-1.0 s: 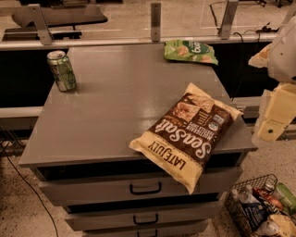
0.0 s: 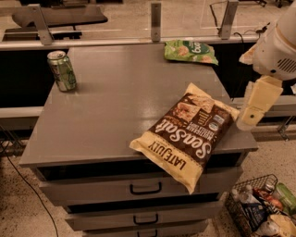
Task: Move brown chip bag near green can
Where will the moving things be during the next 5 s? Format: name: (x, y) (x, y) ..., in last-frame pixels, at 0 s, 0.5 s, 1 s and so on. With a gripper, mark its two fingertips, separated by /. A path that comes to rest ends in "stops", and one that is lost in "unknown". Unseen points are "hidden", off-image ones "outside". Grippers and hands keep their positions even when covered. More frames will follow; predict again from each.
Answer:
brown chip bag: (186, 133) (186, 133) (186, 133) (187, 131) (189, 129) (193, 124) (203, 114) (185, 92) (166, 69) (148, 63) (135, 61)
robot gripper: (244, 126)/(240, 60) (229, 126)/(234, 70) (215, 128)/(226, 83) (208, 122)/(214, 105) (210, 112)/(213, 108) (216, 100)/(219, 101) (225, 89)/(228, 91) (208, 69)/(211, 71) (191, 48)/(195, 51) (173, 43)/(176, 47) (158, 41)/(161, 46)

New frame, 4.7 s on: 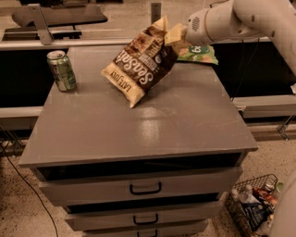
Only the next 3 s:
brown chip bag: (142, 62) (131, 61) (121, 58) (114, 60) (109, 62) (107, 66) (109, 69)
robot gripper: (165, 42)/(168, 46) (154, 41)/(158, 46) (141, 40)/(144, 44) (132, 42)/(136, 46) (127, 45)/(130, 50) (121, 46)/(133, 56) (111, 38)/(150, 69)

